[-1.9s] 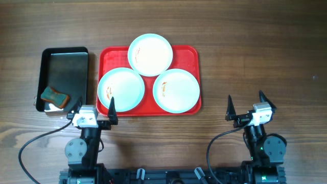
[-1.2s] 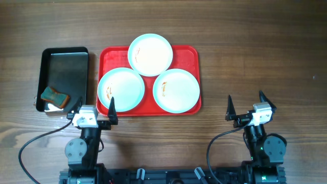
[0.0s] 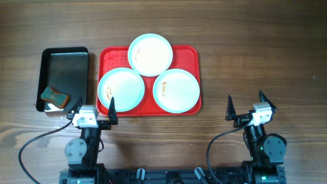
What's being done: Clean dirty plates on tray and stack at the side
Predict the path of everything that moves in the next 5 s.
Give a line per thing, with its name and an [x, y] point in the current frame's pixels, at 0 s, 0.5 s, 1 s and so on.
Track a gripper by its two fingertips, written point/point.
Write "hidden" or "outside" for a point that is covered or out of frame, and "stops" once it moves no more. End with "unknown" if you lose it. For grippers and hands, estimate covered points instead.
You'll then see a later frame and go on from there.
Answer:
robot's left gripper: [83, 98]/[110, 99] [83, 98]/[111, 99] [83, 98]/[111, 99] [83, 98]/[111, 99] [83, 98]/[111, 99] [83, 98]/[111, 99] [125, 103]/[142, 121] [102, 97]/[123, 97] [68, 84]/[91, 67] [44, 94]/[58, 79] [50, 102]/[61, 91]

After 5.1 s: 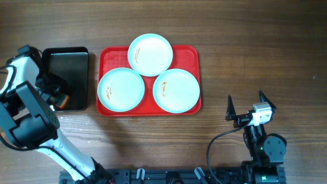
green and orange sponge: [56, 98] [59, 95] [61, 94] [63, 93] [62, 93] [62, 91] [68, 87] [69, 85] [70, 85] [71, 86] [72, 88]
robot's left gripper: [51, 104]/[62, 93] [60, 95]/[60, 95] [69, 93]/[85, 78] [76, 90]/[76, 90] [54, 98]/[72, 83] [55, 92]/[65, 82] [65, 83]/[80, 77] [58, 80]/[75, 74] [62, 80]/[76, 75] [60, 85]/[78, 77] [66, 93]/[80, 86]

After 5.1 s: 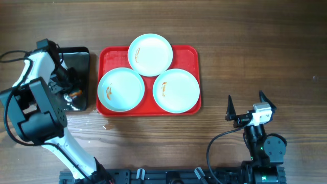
green and orange sponge: [73, 88] [71, 89] [71, 89] [67, 80] [63, 72] [37, 28] [36, 24] [52, 40] [64, 77] [86, 61] [105, 74]
robot's left gripper: [70, 93]/[77, 90] [58, 93]/[80, 83] [68, 86]/[69, 86] [43, 49]/[43, 49] [57, 62]/[57, 62] [65, 68]/[65, 68] [39, 28]/[39, 28] [47, 31]/[47, 31] [60, 72]/[60, 72] [87, 61]/[87, 61] [122, 83]/[122, 83]

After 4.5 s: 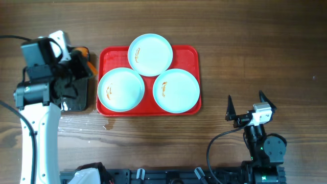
green and orange sponge: [86, 61] [105, 74] [123, 87] [127, 90] stops
robot's left gripper: [87, 61]/[87, 61] [122, 83]/[122, 83] [107, 80]/[130, 74] [94, 90]/[118, 78] [95, 97]/[119, 86] [92, 98]/[116, 87] [82, 98]/[102, 87] [82, 100]/[103, 89] [83, 99]/[101, 90] [92, 97]/[107, 88] [105, 97]/[118, 89]
robot's right gripper: [229, 96]/[258, 91] [229, 96]/[258, 91] [229, 96]/[258, 91] [229, 96]/[258, 91] [225, 114]/[227, 97] [190, 59]/[212, 54] [150, 65]/[162, 64] [135, 89]/[146, 87] [143, 86]/[145, 86] stops

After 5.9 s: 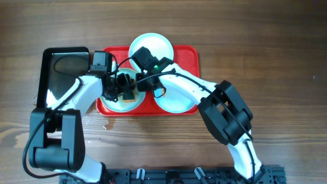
green and orange sponge: [128, 90] [127, 91] [122, 94] [110, 96] [121, 86] [118, 90] [109, 94] [129, 91] [109, 101] [97, 86] [108, 84]
pale blue plate: [122, 90] [122, 90] [122, 91] [121, 91] [122, 91] [122, 92] [123, 91] [123, 91] [122, 92] [126, 90] [139, 70]
robot's left gripper: [120, 94]/[132, 88] [122, 93]/[130, 90] [119, 94]/[119, 94] [101, 91]/[101, 91] [119, 83]/[119, 83] [107, 93]/[107, 93] [106, 83]/[106, 83] [125, 90]/[125, 90] [100, 100]/[100, 100] [91, 80]/[92, 80] [107, 78]/[107, 78]
robot's right gripper: [144, 86]/[145, 86] [144, 86]/[144, 86] [144, 87]/[144, 87] [143, 87]/[144, 87] [144, 87]/[144, 87] [144, 87]/[144, 87] [145, 86]/[146, 86] [146, 87]/[146, 87] [144, 88]/[144, 88] [149, 84]/[149, 84] [162, 59]/[163, 58]

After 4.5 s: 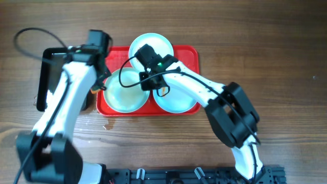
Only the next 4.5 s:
green and orange sponge: [97, 86] [108, 84] stops
pale blue plate: [126, 90] [139, 70] [143, 71] [145, 68] [143, 71] [176, 50] [240, 61] [233, 71] stops
robot's left gripper: [91, 80]/[92, 80] [107, 78]/[107, 78] stops
robot's right gripper: [149, 84]/[149, 84] [162, 59]/[163, 58] [155, 61]/[156, 60] [157, 57]/[157, 57] [156, 65]/[156, 65] [203, 46]/[203, 46] [263, 68]/[263, 69] [231, 60]/[241, 68] [180, 41]/[196, 41] [164, 44]/[176, 44]

